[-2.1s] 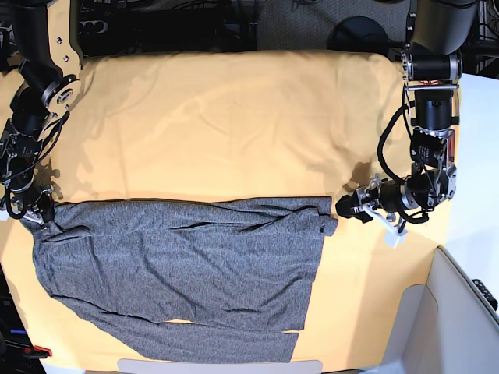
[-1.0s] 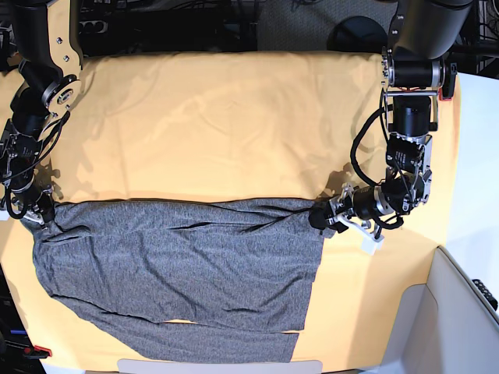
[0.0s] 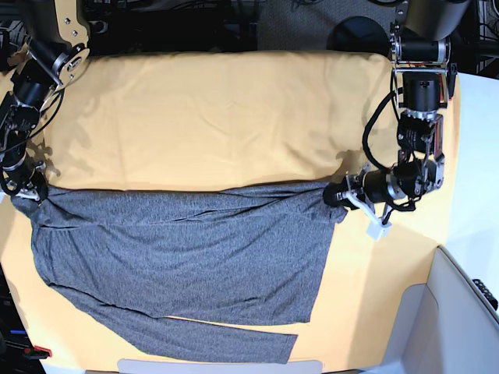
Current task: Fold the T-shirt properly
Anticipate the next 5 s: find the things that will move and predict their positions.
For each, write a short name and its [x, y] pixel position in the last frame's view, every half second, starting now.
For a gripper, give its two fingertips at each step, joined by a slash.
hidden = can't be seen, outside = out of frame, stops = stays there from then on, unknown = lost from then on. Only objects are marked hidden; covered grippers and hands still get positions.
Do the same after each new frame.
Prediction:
grey long-sleeved T-shirt: [183, 263] [183, 238] [183, 214] [183, 197] [183, 189] [183, 184] [183, 178] [183, 174] stops
robot's left gripper: [324, 198]/[323, 199] [350, 156]/[348, 156] [358, 123]/[357, 123] [362, 108]/[361, 108] [362, 98]/[361, 99] [362, 94]/[361, 94] [363, 90]/[361, 90] [368, 87]/[367, 87] [366, 86]/[365, 86] [369, 87]/[362, 88] [371, 85]/[363, 86]
robot's right gripper: [47, 197]/[47, 196] [41, 167]/[40, 166] [37, 137]/[36, 136] [36, 122]/[35, 122] [38, 111]/[37, 110] [41, 101]/[40, 100] [42, 96]/[40, 95] [42, 94]/[41, 93] [43, 92]/[42, 91] [50, 95]/[41, 89] [51, 82]/[41, 76]

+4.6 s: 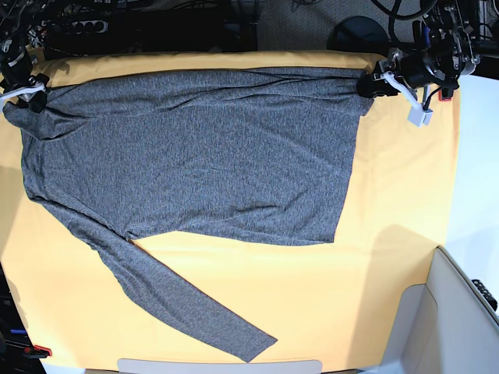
robot's left gripper: [369, 87]/[362, 88] [371, 85]/[363, 85] [373, 83]/[364, 83] [382, 103]/[373, 101] [407, 175]/[397, 173] [372, 216]/[366, 220] [353, 218]/[344, 223] [330, 225]/[321, 229] [341, 225]/[332, 231] [340, 226]/[332, 231] [320, 228]/[311, 232]
robot's right gripper: [50, 95]/[42, 89] [52, 76]/[42, 71] [56, 53]/[44, 48] [36, 57]/[22, 53] [10, 147]/outside [57, 239]/[42, 236] [66, 242]/[51, 241] [75, 232]/[60, 232] [76, 226]/[61, 225] [81, 226]/[66, 226] [81, 226]/[66, 226]

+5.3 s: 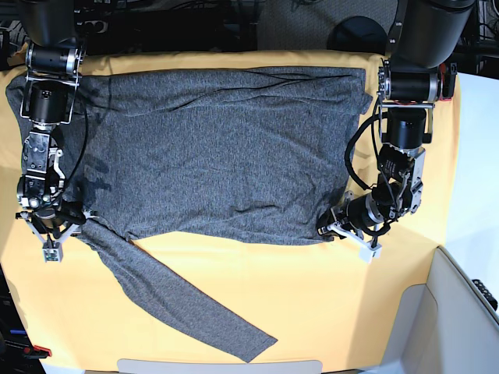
grey long-sleeved T-shirt: [181, 170] [181, 170] [181, 170] [181, 170] [181, 170] [181, 170] [181, 170] [181, 170] [181, 170] [182, 168] [183, 160]
robot's left gripper: [318, 228]/[317, 229] [318, 228]/[317, 229] [318, 228]/[317, 228] [318, 227]/[317, 228] [318, 227]/[317, 228] [317, 226]/[317, 226] [318, 226]/[317, 226] [317, 226]/[317, 226] [317, 225]/[317, 226] [323, 216]/[322, 216] [343, 206]/[342, 206]
robot's right gripper: [79, 227]/[65, 226] [63, 217]/[40, 216] [67, 209]/[44, 211] [62, 198]/[39, 203] [66, 204]/[43, 209] [66, 208]/[43, 214] [58, 212]/[35, 215] [60, 209]/[37, 212] [51, 206]/[51, 206] [47, 209]/[46, 209] [32, 198]/[32, 198]

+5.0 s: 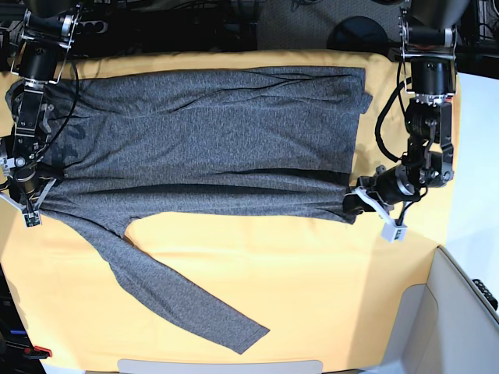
grey long-sleeved T-shirt: [183, 160] [184, 153] [183, 144] stops
robot's left gripper: [343, 206]/[342, 206] [368, 193]/[367, 193] [361, 162]/[360, 162] [360, 157]/[359, 157] [365, 158]/[353, 155] stops
robot's right gripper: [32, 198]/[32, 198] [40, 181]/[40, 181] [26, 156]/[26, 156] [33, 149]/[32, 149] [43, 147]/[30, 149] [40, 195]/[26, 195] [122, 234]/[108, 239] [141, 223]/[129, 230] [141, 211]/[131, 220] [141, 214]/[131, 223] [149, 211]/[139, 220]

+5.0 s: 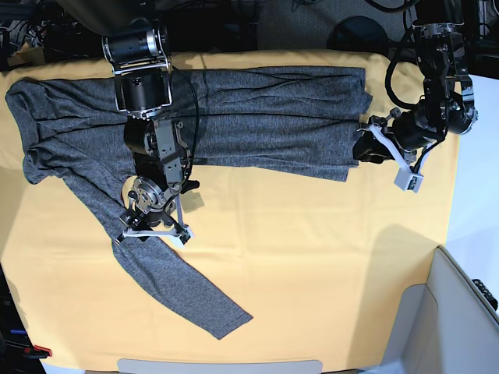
grey long-sleeved T-shirt: [180, 143] [180, 143] [180, 143] [180, 143] [180, 141] [182, 137] [183, 137] [184, 136] stops
robot's right gripper: [149, 211]/[139, 220] [141, 214]/[130, 222] [138, 217]/[135, 219] [126, 221]/[125, 221] [140, 222]/[140, 222] [142, 176]/[142, 176] [169, 134]/[169, 135] [171, 109]/[170, 109] [171, 121]/[171, 122] [194, 113]/[194, 113] [199, 100]/[198, 100]

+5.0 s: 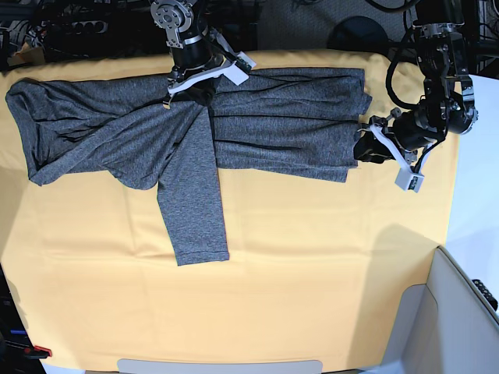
robot's left gripper: [364, 156]/[353, 154] [364, 156]/[353, 153] [364, 156]/[353, 153] [359, 156]/[348, 153] [359, 155]/[348, 153] [359, 155]/[348, 153] [359, 155]/[348, 152] [360, 156]/[349, 153] [360, 155]/[349, 153] [372, 159]/[361, 157] [390, 163]/[379, 163]
robot's right gripper: [199, 100]/[198, 100] [201, 86]/[201, 86] [193, 93]/[181, 110] [220, 185]/[200, 201] [134, 210]/[113, 204] [177, 218]/[160, 211] [188, 233]/[172, 224] [212, 215]/[212, 215] [254, 177]/[253, 177] [305, 143]/[304, 144] [319, 126]/[318, 127]

